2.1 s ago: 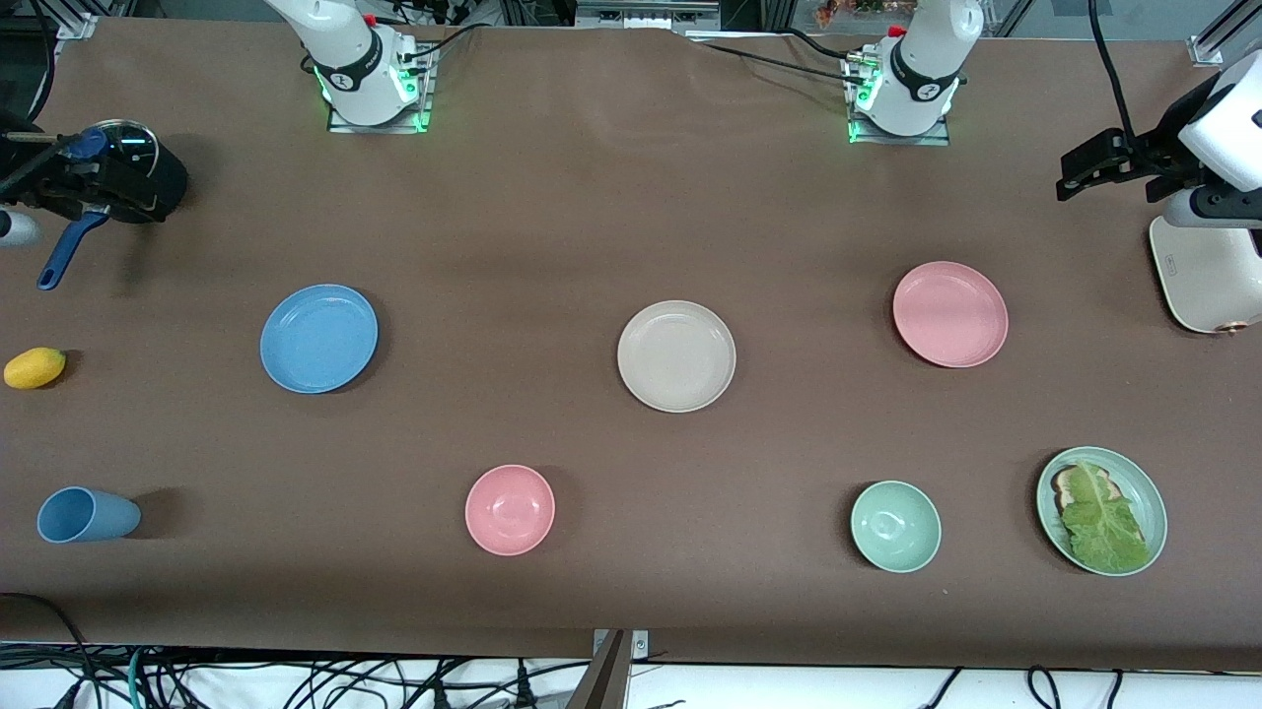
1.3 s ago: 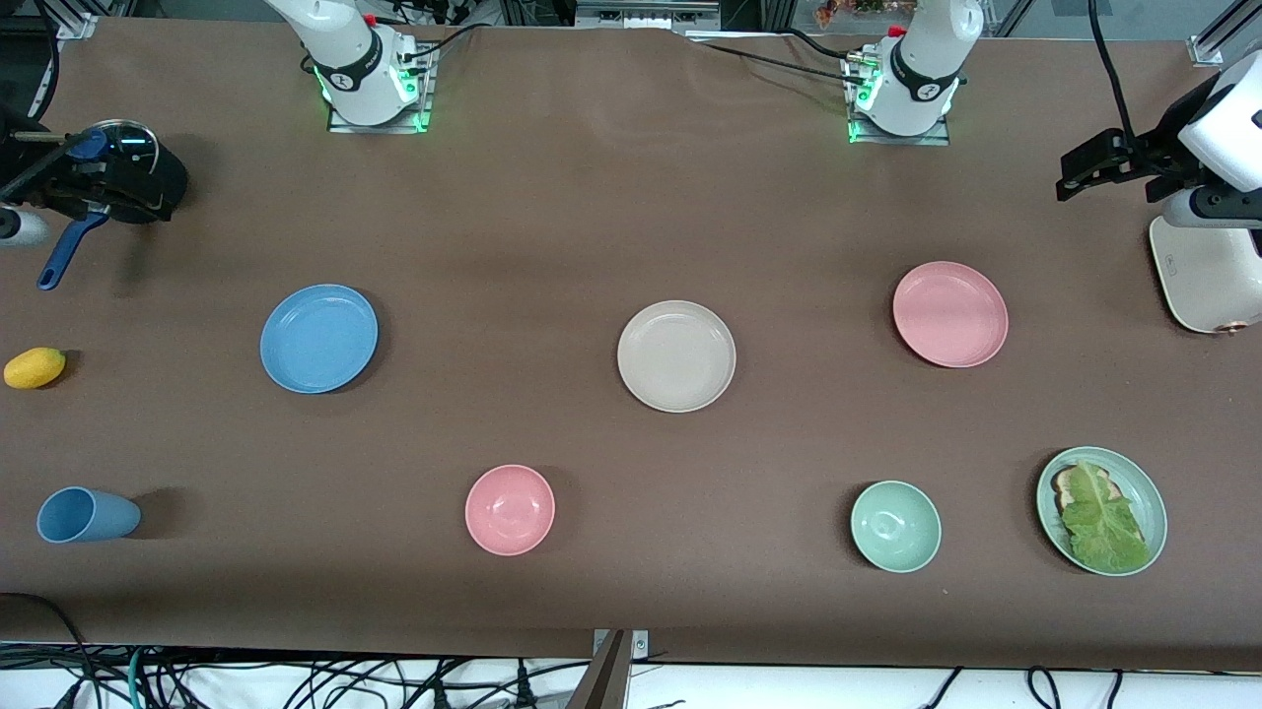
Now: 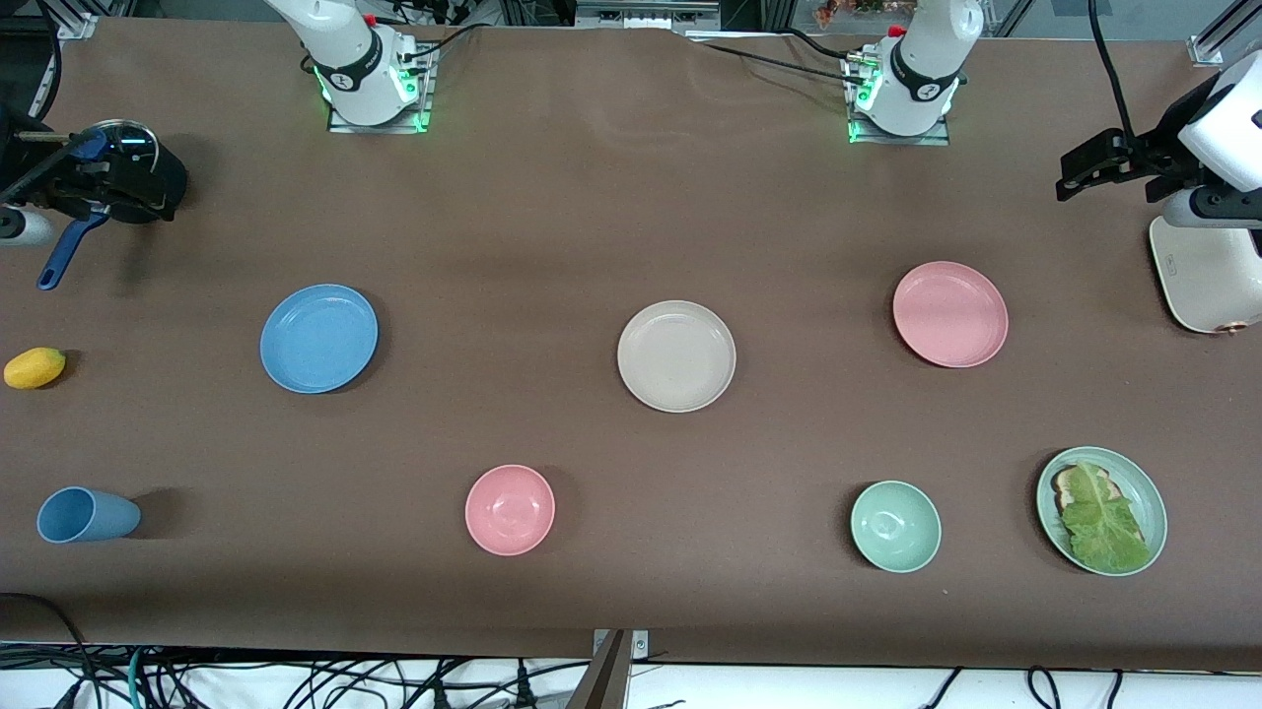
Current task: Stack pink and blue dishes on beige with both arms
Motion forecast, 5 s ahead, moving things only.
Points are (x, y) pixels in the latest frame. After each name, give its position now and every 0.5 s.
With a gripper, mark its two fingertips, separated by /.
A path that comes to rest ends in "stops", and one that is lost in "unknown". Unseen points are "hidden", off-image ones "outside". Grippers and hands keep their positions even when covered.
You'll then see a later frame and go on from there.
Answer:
robot's left gripper: (1061, 191)/(1144, 193) (1058, 196)/(1140, 197) (1046, 212)/(1125, 214) (1007, 281)/(1079, 283) (973, 328)/(1032, 329) (997, 337)/(1046, 344) (998, 335)/(1041, 345) (996, 326)/(1036, 338) (1000, 317)/(1039, 328) (989, 310)/(1026, 320) (976, 305)/(1012, 312)

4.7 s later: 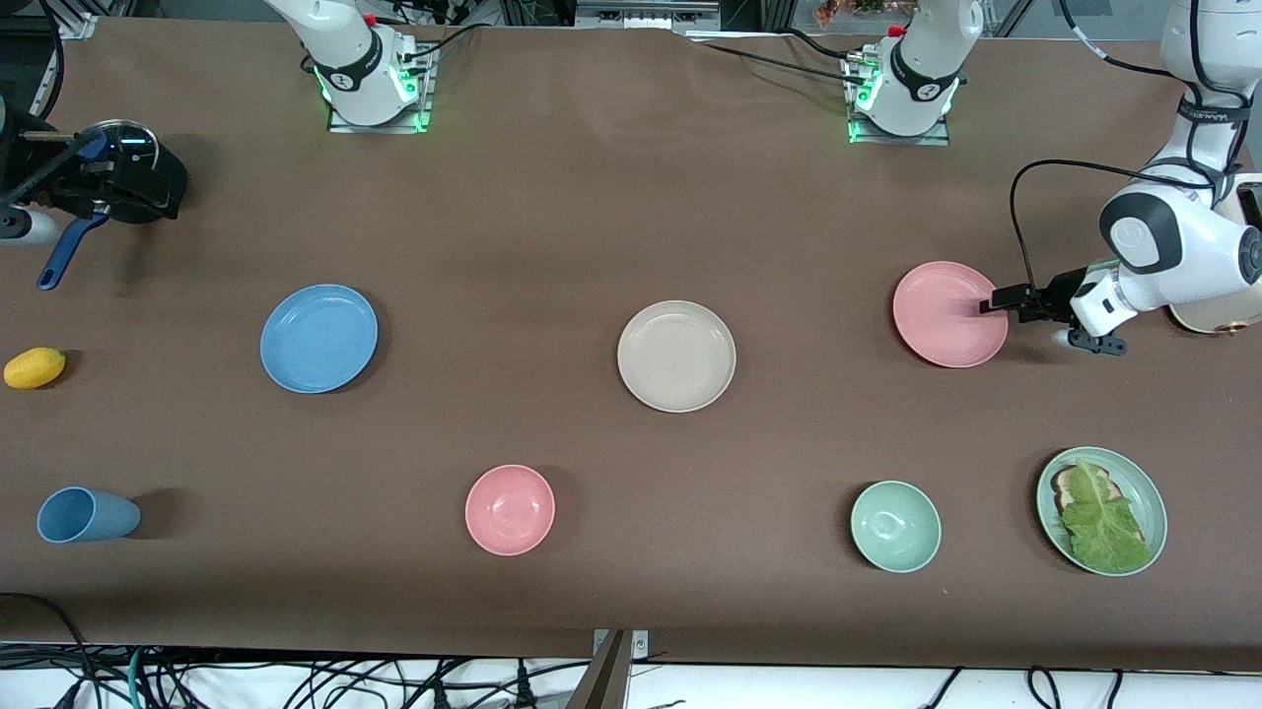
pink plate: (950, 313) (950, 313) (949, 313) (939, 308) (946, 316) (875, 331) (797, 346) (720, 360) (694, 355) (681, 350) (683, 353)
robot's left gripper: (983, 309)/(1020, 317) (976, 304)/(1010, 310) (980, 306)/(995, 309) (986, 308)/(988, 308) (995, 317)/(998, 318) (960, 331)/(962, 332) (844, 328)/(847, 328) (771, 343)/(774, 342) (745, 335)/(748, 335) (731, 330)/(734, 330) (732, 335)/(740, 334)
robot's right gripper: (94, 212)/(172, 212) (98, 215)/(175, 215) (98, 215)/(175, 215) (99, 215)/(175, 215) (103, 215)/(180, 214) (104, 215)/(180, 214) (104, 215)/(181, 214) (102, 213)/(179, 212) (121, 240)/(194, 240) (137, 286)/(202, 291) (178, 308)/(233, 318)

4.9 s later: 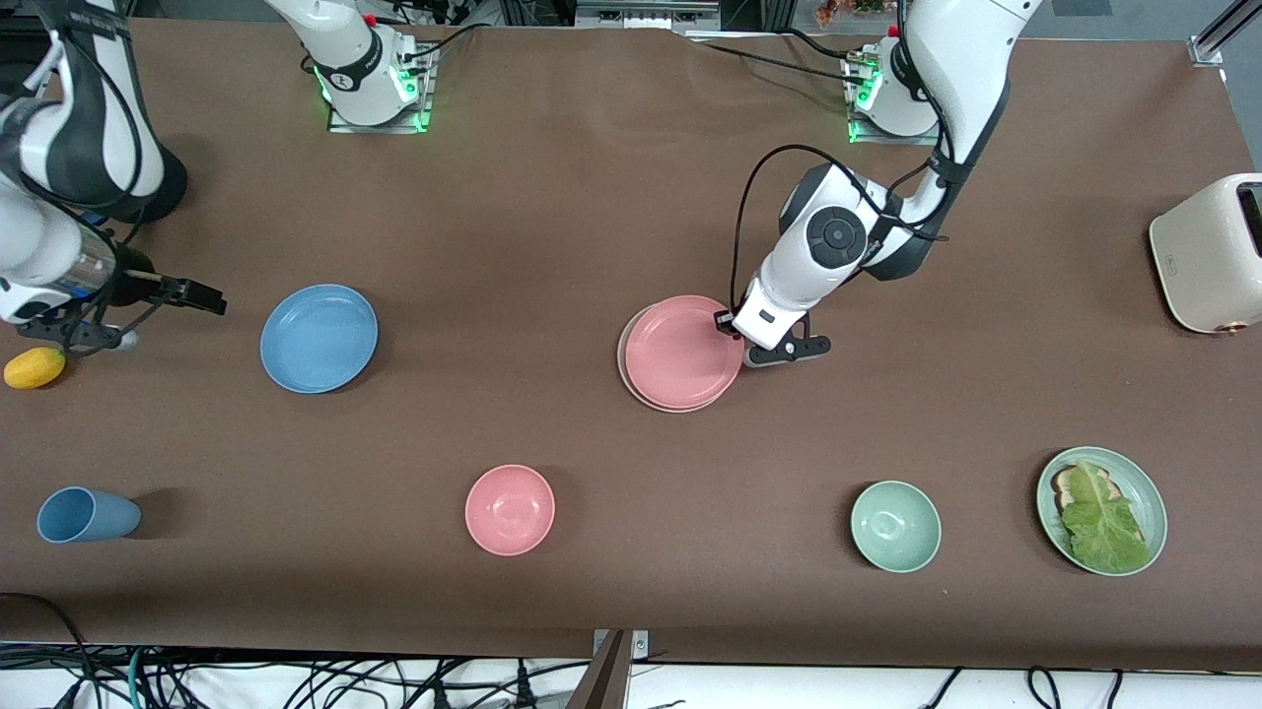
blue plate: (319, 339) (319, 339) (319, 339) (317, 339) (315, 340) (312, 344) (307, 359) (330, 374) (438, 377) (562, 367) (647, 356)
robot's left gripper: (734, 333)/(738, 332) (729, 339)/(745, 337) (752, 350)/(781, 346) (830, 363)/(876, 362) (901, 365)/(961, 368) (985, 363)/(1048, 366) (1016, 333)/(1082, 336) (1044, 294)/(1117, 299) (1045, 233)/(1118, 238) (1031, 211)/(1106, 219) (1063, 208)/(1142, 214)
robot's right gripper: (164, 301)/(221, 310) (214, 327)/(264, 336) (224, 329)/(264, 340) (241, 330)/(276, 340) (250, 335)/(273, 341) (265, 338)/(268, 339) (258, 348)/(259, 348) (255, 367)/(257, 368) (381, 356)/(383, 356) (514, 355)/(516, 356) (592, 340)/(595, 341)

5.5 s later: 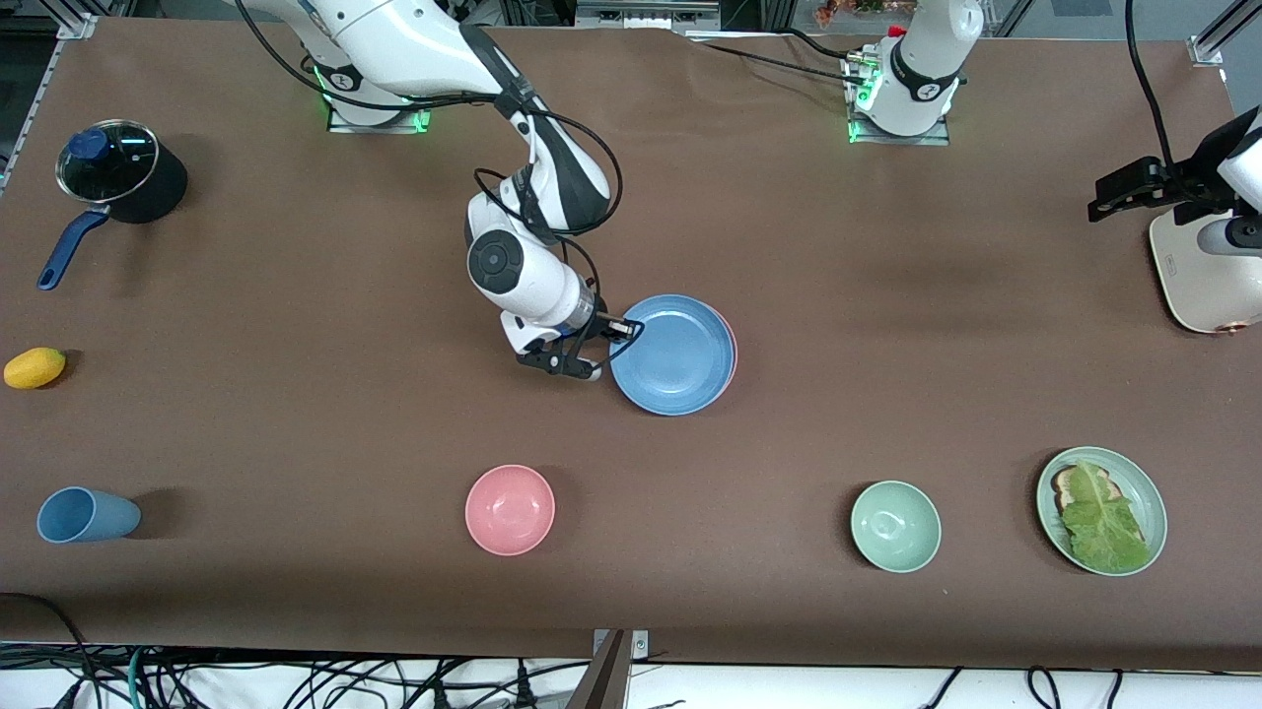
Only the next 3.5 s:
robot's right gripper: (615, 339)/(618, 340) (605, 337)/(624, 341) (494, 353)/(547, 365) (279, 320)/(342, 329) (158, 263)/(231, 271) (114, 240)/(193, 247) (97, 222)/(172, 229) (96, 223)/(171, 230)

